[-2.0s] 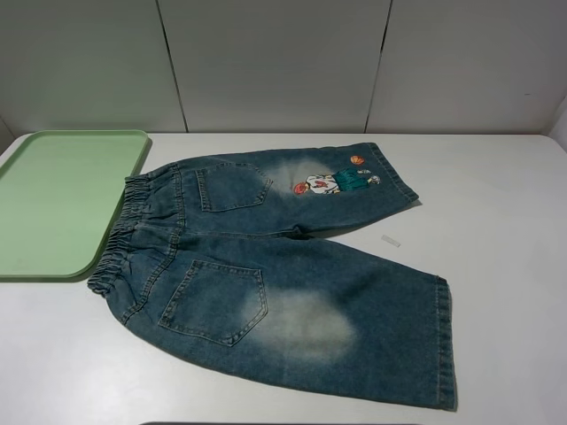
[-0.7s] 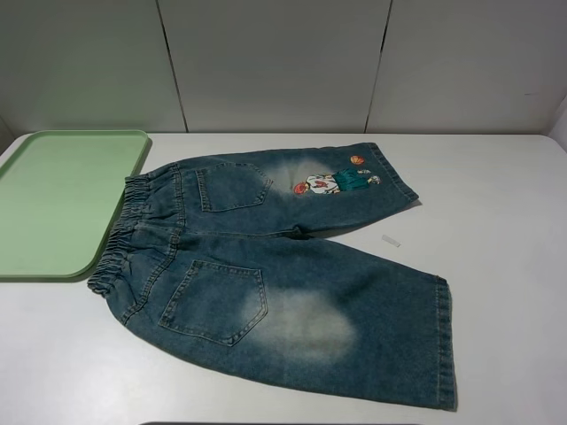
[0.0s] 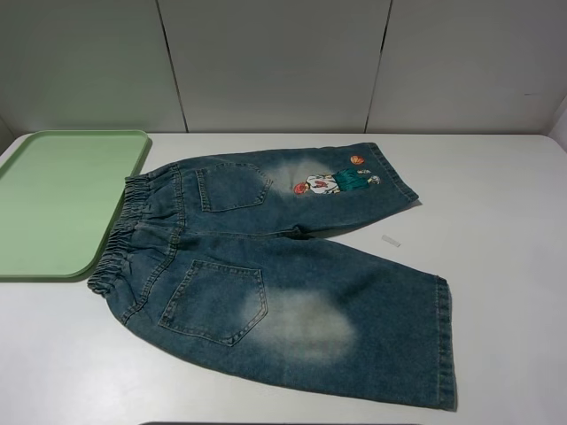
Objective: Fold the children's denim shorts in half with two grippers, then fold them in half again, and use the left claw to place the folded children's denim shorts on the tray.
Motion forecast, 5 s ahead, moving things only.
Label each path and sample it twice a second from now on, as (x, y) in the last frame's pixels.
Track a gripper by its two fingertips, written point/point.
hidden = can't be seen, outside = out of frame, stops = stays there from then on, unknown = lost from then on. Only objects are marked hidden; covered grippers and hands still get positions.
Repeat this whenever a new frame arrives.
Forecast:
left gripper: outside outside outside (1, 359)/(0, 310) (8, 376)/(0, 327) stops
right gripper: outside outside (554, 306)/(565, 264) (475, 332)/(509, 279) (432, 353)/(455, 300) (420, 375)/(438, 322) (439, 405)/(446, 351) (443, 408)/(440, 357) (432, 411)/(428, 363) (427, 412)/(424, 365) (430, 420)/(425, 372)

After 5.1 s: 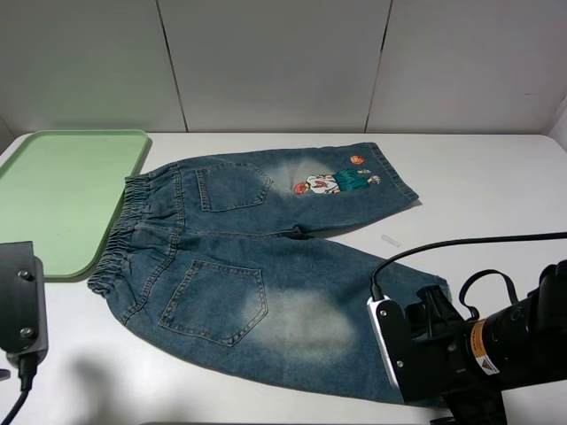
left gripper: (10, 375)/(0, 329) (10, 375)/(0, 329) (10, 375)/(0, 329) (13, 368)/(4, 323) (22, 354)/(12, 308) (32, 340)/(21, 294) (58, 350)/(57, 298) (91, 343)/(96, 292) (116, 319)/(117, 284) (126, 299)/(125, 282) (125, 289)/(125, 283)
right gripper: (431, 421)/(425, 374) (425, 412)/(423, 379) (420, 400)/(419, 382) (416, 391)/(415, 382) (412, 386)/(412, 378) (409, 381)/(408, 375) stops

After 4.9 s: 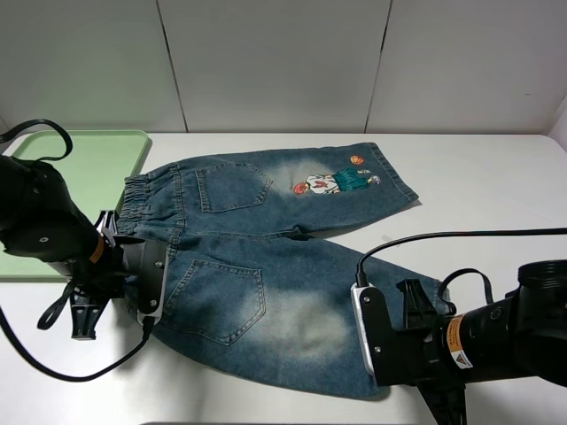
children's denim shorts: (275, 268) (275, 267) (274, 254) (267, 236) (260, 233) (259, 238) (259, 235) (259, 228) (259, 221) (255, 222) (254, 228)
left gripper: (125, 290)/(125, 283) (124, 288)/(124, 282) (113, 267)/(113, 261) (87, 247)/(87, 241) (46, 239)/(46, 232) (20, 246)/(20, 240) (38, 244)/(38, 238) (65, 239)/(67, 233) (92, 234)/(95, 228) (97, 225)/(101, 215) (93, 232)/(110, 208)
right gripper: (406, 379)/(405, 373) (415, 380)/(414, 374) (427, 362)/(427, 356) (426, 324)/(427, 318) (426, 272)/(428, 265) (435, 259)/(438, 252) (422, 234)/(425, 229) (402, 204)/(405, 199) (382, 174)/(385, 170) (375, 175)/(384, 175) (369, 176)/(398, 191)

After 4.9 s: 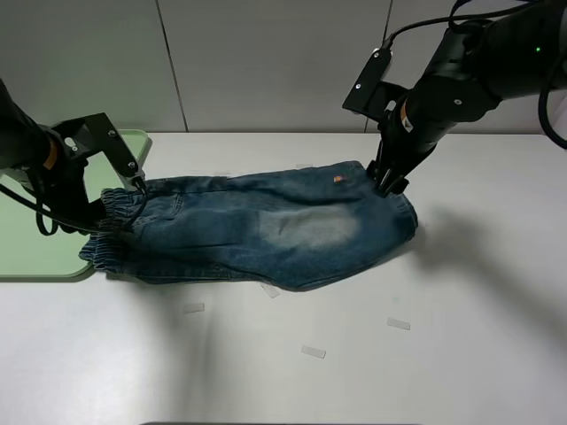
left gripper: (94, 232)/(110, 208) (89, 231)/(111, 206) (49, 204)/(54, 189) (11, 179)/(0, 173) outside outside outside outside outside outside outside
right gripper: (369, 175)/(398, 190) (366, 179)/(399, 192) (377, 192)/(425, 181) (389, 206)/(450, 171) (390, 220)/(453, 187) (385, 222)/(449, 193) (384, 224)/(448, 195) (383, 224)/(447, 195) (382, 223)/(446, 194) (372, 216)/(434, 188) (364, 210)/(420, 185)

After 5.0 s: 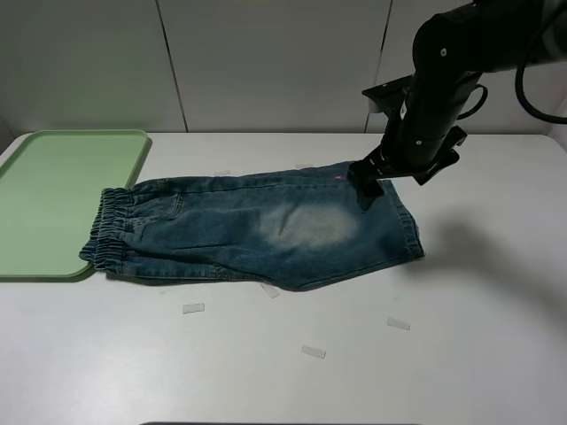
children's denim shorts: (254, 228) (254, 228) (254, 228) (254, 228) (269, 225) (287, 222) (306, 218) (384, 198) (440, 186) (423, 191) (391, 201)
right gripper: (364, 211)/(421, 185) (365, 205)/(416, 184) (354, 204)/(398, 184) (351, 205)/(393, 186) (364, 198)/(396, 183) (381, 188)/(400, 180) (398, 179)/(404, 177) (463, 145)/(469, 144) (509, 124)/(516, 122) (468, 126)/(475, 124) (410, 145)/(417, 143)

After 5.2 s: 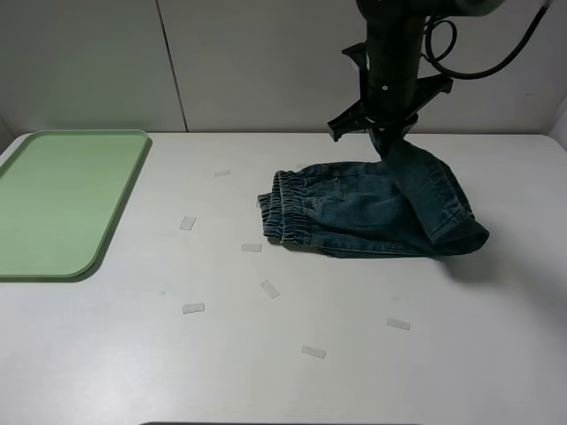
children's denim shorts: (376, 205) (357, 207) (354, 211) (352, 213) (351, 216) stops
right gripper: (383, 154)/(389, 152) (335, 168)/(341, 166) (321, 174)/(331, 173) (313, 171)/(344, 162) (306, 168)/(357, 152) (316, 176)/(384, 151) (398, 234)/(470, 208) (493, 299)/(548, 300) (547, 321)/(565, 321) outside outside

